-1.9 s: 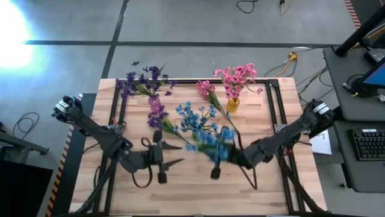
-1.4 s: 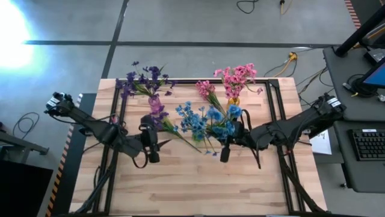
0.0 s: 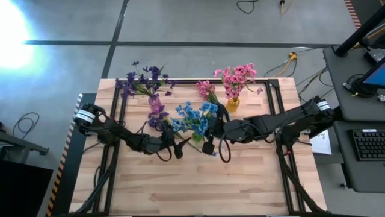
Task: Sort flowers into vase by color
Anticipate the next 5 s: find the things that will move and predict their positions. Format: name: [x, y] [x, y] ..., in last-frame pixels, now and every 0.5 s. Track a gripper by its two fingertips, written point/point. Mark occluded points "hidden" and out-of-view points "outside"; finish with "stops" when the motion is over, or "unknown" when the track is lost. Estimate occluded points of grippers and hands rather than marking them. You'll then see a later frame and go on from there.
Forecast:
robot's left gripper: [186, 127]/[191, 137] [193, 130]/[197, 140] [196, 127]/[201, 137] [197, 125]/[202, 134] stops

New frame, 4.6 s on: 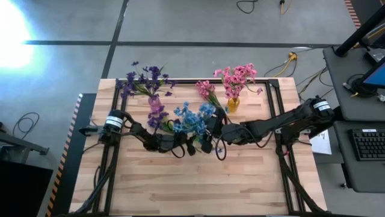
robot's left gripper: [198, 128]/[200, 132] [198, 128]/[200, 132] [198, 128]/[200, 132] [198, 129]/[200, 132] [198, 129]/[200, 132] [197, 126]/[199, 131] [195, 125]/[200, 132] [194, 126]/[199, 133] [188, 128]/[192, 136] [177, 134]/[181, 143] [174, 152]/[176, 161]
robot's right gripper: [193, 128]/[196, 121] [193, 127]/[195, 121] [195, 125]/[195, 125] [196, 126]/[197, 126] [195, 128]/[195, 128] [195, 128]/[197, 126] [196, 131]/[199, 124] [197, 134]/[200, 126] [202, 135]/[206, 126] [204, 137]/[207, 127] [202, 142]/[204, 131]

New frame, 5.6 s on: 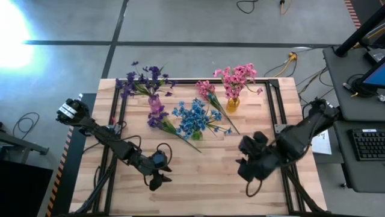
pink flower bunch: [214, 102] [214, 102] [214, 102] [213, 104] [213, 106] [212, 108] [219, 128] [223, 136] stops
robot's left gripper: [171, 172]/[171, 181] [173, 172]/[173, 181] [174, 172]/[175, 180] [176, 172]/[176, 182] [179, 169]/[179, 178] [180, 167]/[179, 177] [179, 167]/[178, 177] [178, 168]/[178, 177] [178, 168]/[178, 178] [179, 166]/[178, 175] [178, 160]/[178, 169]
robot's right gripper: [236, 160]/[240, 151] [238, 151]/[244, 145] [233, 135]/[239, 130] [229, 126]/[235, 121] [230, 123]/[233, 121] [228, 132]/[228, 132] [240, 155]/[241, 154] [234, 154]/[239, 148] [222, 138]/[227, 131] [221, 141]/[226, 134] [223, 138]/[226, 135]

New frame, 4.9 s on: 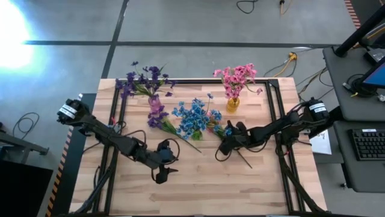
pink flower bunch: [223, 136] [223, 134] [227, 125] [227, 120] [225, 109] [223, 102] [223, 110] [217, 127] [206, 145] stops
robot's left gripper: [178, 161]/[178, 170] [177, 157]/[177, 167] [176, 156]/[176, 166] [175, 155]/[175, 165] [176, 152]/[175, 162] [183, 151]/[181, 163] [194, 149]/[193, 161] [208, 143]/[208, 155] [209, 146]/[208, 158] [207, 152]/[207, 153] [204, 151]/[204, 151]
robot's right gripper: [222, 139]/[225, 135] [224, 137]/[224, 137] [226, 129]/[226, 129] [229, 123]/[229, 123] [226, 113]/[227, 113] [225, 106]/[225, 106] [226, 117]/[226, 117] [215, 140]/[215, 140] [202, 150]/[202, 150] [198, 150]/[198, 150] [193, 146]/[194, 139]

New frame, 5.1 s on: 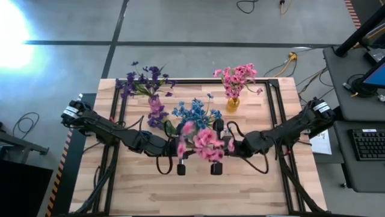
pink flower bunch: [205, 143] [209, 144] [219, 136] [239, 118] [261, 97] [265, 98] [254, 105] [250, 89] [253, 87] [264, 82] [264, 82]
robot's left gripper: [204, 149]/[204, 149] [203, 146]/[203, 146] [202, 146]/[202, 148] [188, 145]/[188, 155] [175, 137]/[174, 147] [168, 130]/[169, 141] [167, 126]/[168, 137] [167, 123]/[168, 134] [164, 112]/[167, 122] [164, 114]/[167, 124] [162, 108]/[167, 117]
robot's right gripper: [192, 147]/[193, 139] [191, 148]/[192, 139] [192, 144]/[192, 144] [212, 121]/[212, 121] [240, 99]/[240, 99] [248, 98]/[248, 98] [238, 108]/[239, 108] [231, 95]/[231, 95] [232, 93]/[232, 93] [248, 84]/[248, 84] [246, 82]/[246, 82]

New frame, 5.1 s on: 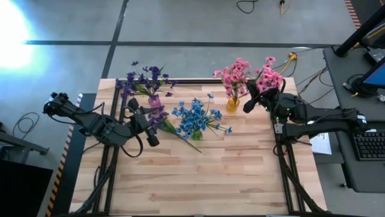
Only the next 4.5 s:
pink flower bunch: [263, 83] [263, 83] [263, 83] [263, 83] [263, 83] [263, 83] [263, 83] [263, 83] [256, 84] [250, 86]
robot's right gripper: [246, 83]/[246, 83] [245, 83]/[245, 83] [245, 83]/[245, 83] [245, 83]/[245, 83] [245, 83]/[245, 83] [245, 83]/[245, 82] [245, 83]/[245, 83] [245, 83]/[245, 83] [241, 85]/[241, 85] [238, 87]/[238, 87]

